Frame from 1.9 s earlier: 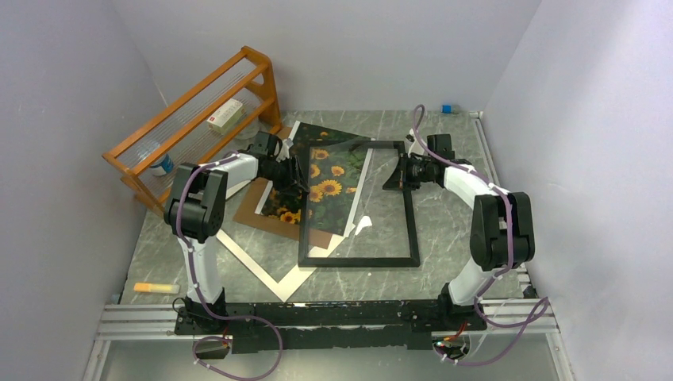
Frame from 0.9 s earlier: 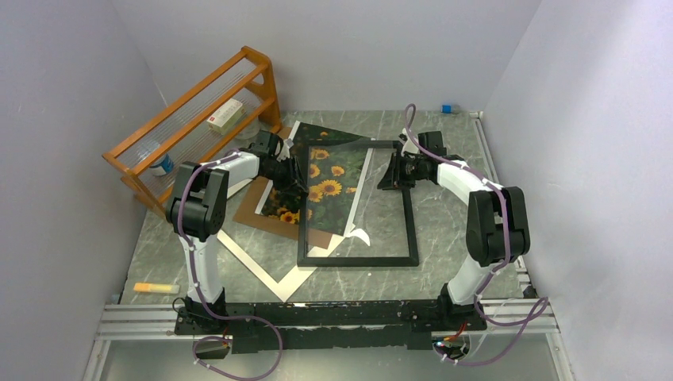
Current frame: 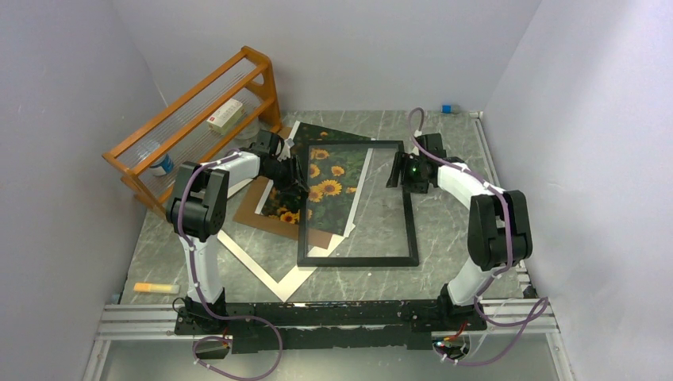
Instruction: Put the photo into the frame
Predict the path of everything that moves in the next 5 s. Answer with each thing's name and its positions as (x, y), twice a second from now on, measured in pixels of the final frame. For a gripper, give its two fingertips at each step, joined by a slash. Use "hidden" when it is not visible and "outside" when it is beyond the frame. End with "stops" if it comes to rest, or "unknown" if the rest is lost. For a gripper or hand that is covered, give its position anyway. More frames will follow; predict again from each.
black picture frame: (355, 202) (355, 202) (355, 202) (355, 202) (355, 202) (358, 203) (370, 204) (393, 203) (404, 202) stops
clear plastic pane: (355, 202) (355, 202) (355, 202) (355, 202) (355, 202) (358, 203) (370, 204) (393, 203) (404, 202) stops
robot's left gripper: (300, 195)/(309, 192) (300, 195)/(310, 191) (300, 195)/(312, 190) (300, 195)/(312, 191) (300, 196)/(312, 191) (301, 196)/(313, 191) (314, 202)/(324, 197) (343, 198)/(353, 194) (311, 196)/(326, 191) (232, 233)/(251, 220) (220, 254)/(237, 236)
robot's right gripper: (387, 185)/(405, 190) (366, 170)/(376, 172) (378, 187)/(390, 191) (390, 228)/(401, 232) (390, 237)/(401, 241) (378, 233)/(390, 236) (379, 208)/(390, 212) (387, 199)/(398, 205) (386, 192)/(396, 198) (378, 192)/(388, 198) (377, 192)/(388, 197)

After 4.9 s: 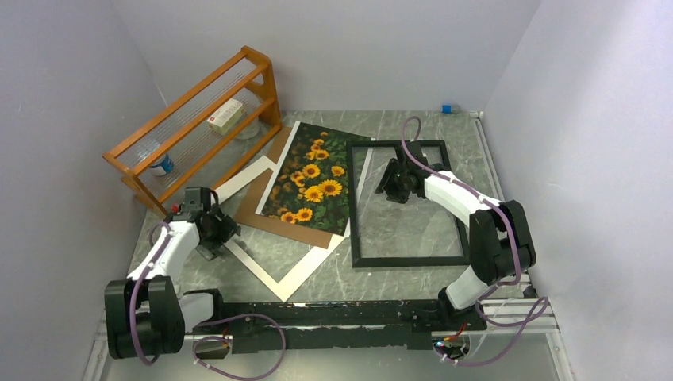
white mat border: (276, 224) (274, 222) (273, 220) (272, 218) (268, 214) (265, 209) stops
robot's left gripper: (220, 253)/(237, 234) (232, 238)/(239, 226) (231, 232)/(239, 215) (238, 225)/(239, 223) (232, 211)/(232, 211) (237, 205)/(237, 205) (240, 204)/(240, 204) (240, 204)/(240, 204) (238, 208)/(238, 208) stops
robot's right gripper: (377, 191)/(388, 197) (378, 192)/(389, 197) (379, 194)/(390, 199) (379, 194)/(391, 199) (358, 180)/(374, 183) (326, 200)/(343, 195) (318, 213)/(334, 205) (305, 266)/(314, 248) (292, 272)/(298, 251) (288, 258)/(290, 251) (290, 256)/(290, 256)

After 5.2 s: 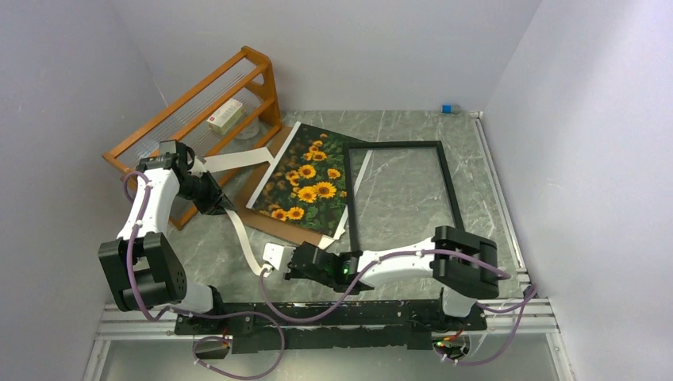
black picture frame: (403, 203) (403, 203) (403, 203) (403, 203) (403, 203) (403, 203) (403, 203) (403, 203) (399, 203) (388, 201) (358, 199)
clear plastic pane: (403, 203) (403, 203) (403, 203) (403, 203) (403, 203) (403, 203) (403, 203) (403, 203) (399, 203) (388, 201) (358, 199)
white mat border: (265, 208) (264, 208) (259, 205) (253, 206) (251, 196) (248, 165) (274, 154) (311, 152) (329, 159) (337, 152) (338, 162)
robot's left gripper: (236, 211)/(237, 210) (236, 212)/(238, 209) (238, 207)/(241, 205) (223, 189)/(223, 189) (220, 165)/(220, 165) (233, 137)/(233, 137) (267, 129)/(267, 129) (310, 122)/(310, 122) (332, 119)/(332, 119) (335, 113)/(335, 113) (335, 126)/(335, 126)
robot's right gripper: (291, 256)/(291, 255) (291, 250)/(291, 250) (283, 240)/(283, 240) (274, 231)/(274, 231) (274, 220)/(279, 204) (308, 182)/(324, 153) (355, 138)/(378, 140) (437, 173)/(461, 190) (449, 196)/(467, 218) (436, 193)/(450, 218) (403, 195)/(414, 218)

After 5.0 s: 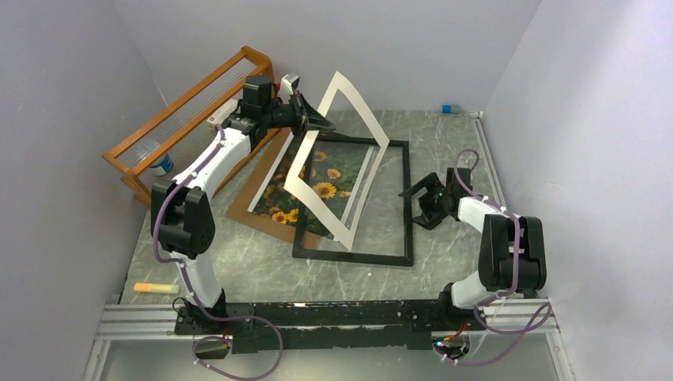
white mat border: (338, 163) (346, 178) (347, 187) (355, 194) stops
robot's left gripper: (335, 127)/(335, 127) (329, 147)/(329, 147) (323, 165)/(323, 165) (334, 179)/(334, 179) (325, 186)/(335, 177) (319, 191)/(334, 181) (312, 195)/(334, 189) (296, 189)/(322, 189) (292, 188)/(307, 183) (300, 180)/(311, 177) (304, 184)/(312, 182)
robot's right gripper: (401, 195)/(413, 219) (410, 202)/(423, 226) (411, 203)/(424, 226) (411, 203)/(425, 226) (411, 204)/(425, 226) (411, 203)/(425, 226) (411, 203)/(425, 225) (411, 202)/(425, 224) (410, 203)/(426, 223) (410, 201)/(425, 220) (408, 200)/(424, 218)

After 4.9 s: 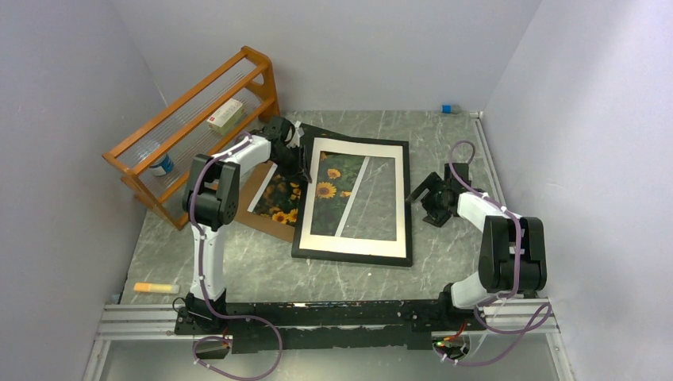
black picture frame: (354, 199) (364, 201) (364, 201) (366, 202) (366, 202) (366, 202) (366, 202) (369, 203) (377, 204) (402, 209) (412, 211)
clear plastic pane: (354, 199) (364, 201) (364, 201) (366, 202) (366, 202) (366, 202) (366, 202) (369, 203) (377, 204) (402, 209) (412, 211)
white mat border: (355, 199) (364, 200) (364, 200) (366, 201) (366, 201) (366, 201) (366, 201) (369, 202) (377, 203) (402, 208) (412, 211)
robot's left gripper: (304, 183)/(312, 182) (310, 187)/(321, 184) (306, 160)/(315, 156) (318, 159)/(321, 157) (317, 159)/(321, 158) (317, 160)/(320, 158) (312, 166)/(319, 162) (307, 177)/(317, 172) (322, 193)/(332, 190) (347, 198)/(356, 195) (339, 189)/(354, 189)
robot's right gripper: (408, 200)/(424, 218) (403, 186)/(422, 201) (356, 160)/(364, 166) (328, 152)/(328, 152) (326, 149)/(326, 149) (328, 153)/(328, 153) (333, 142)/(339, 145) (387, 163)/(404, 172) (393, 177)/(408, 185) stops

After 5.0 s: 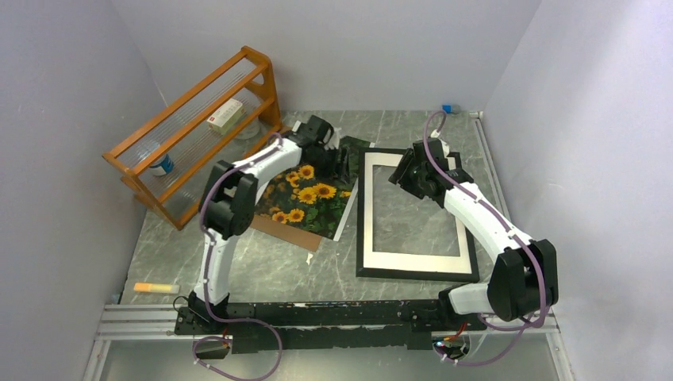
sunflower photo: (312, 179) (312, 179) (312, 179) (312, 179) (312, 179) (313, 178) (313, 177) (313, 177) (313, 174) (310, 166) (298, 158)
robot's left gripper: (334, 185)/(350, 184) (265, 178)/(287, 176) (246, 206)/(268, 199) (252, 203)/(273, 196) (243, 199)/(266, 194) (248, 204)/(269, 198) (266, 209)/(282, 202) (278, 203)/(291, 188) (276, 193)/(281, 186) (267, 186)/(267, 186) (252, 153)/(252, 153)
robot's right gripper: (391, 179)/(405, 187) (343, 194)/(363, 200) (327, 209)/(348, 209) (331, 216)/(352, 213) (333, 215)/(347, 212) (329, 213)/(341, 210) (328, 216)/(341, 212) (327, 216)/(341, 212) (327, 216)/(341, 212) (331, 207)/(347, 205) (400, 157)/(422, 167)

